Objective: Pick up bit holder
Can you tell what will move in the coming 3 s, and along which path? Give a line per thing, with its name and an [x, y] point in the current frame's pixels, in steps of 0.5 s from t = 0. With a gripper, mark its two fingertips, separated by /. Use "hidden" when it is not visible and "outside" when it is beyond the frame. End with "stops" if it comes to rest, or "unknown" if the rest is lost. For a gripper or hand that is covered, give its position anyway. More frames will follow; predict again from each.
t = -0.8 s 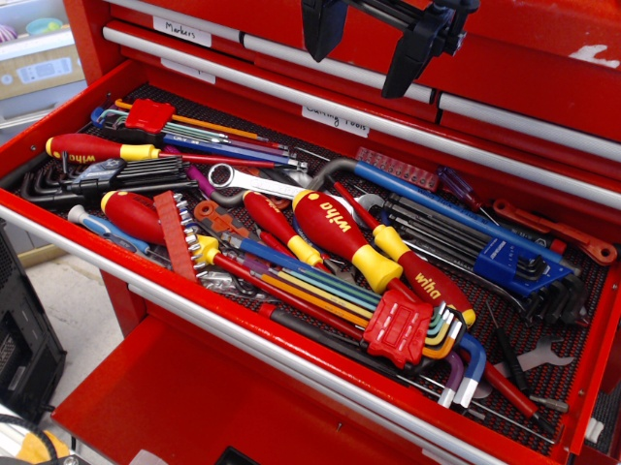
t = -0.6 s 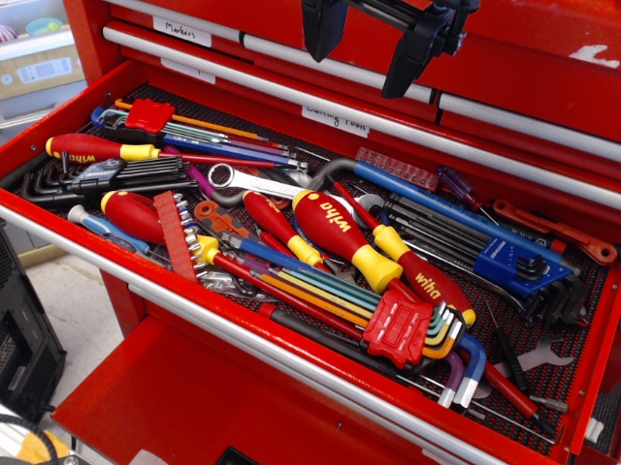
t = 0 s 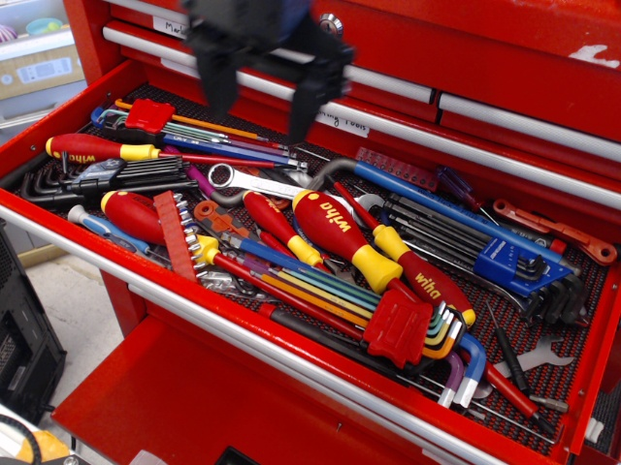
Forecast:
red bit holder with protruding silver bits: [179, 236] [179, 236] [179, 236] [180, 235] [183, 232] [172, 228] [165, 226]
black robot gripper: [221, 117]/[295, 143] [167, 185]/[245, 187] [145, 218]/[218, 218] [139, 233]/[207, 230] [142, 235]/[205, 230] [142, 225]/[191, 223] [142, 219]/[182, 219]

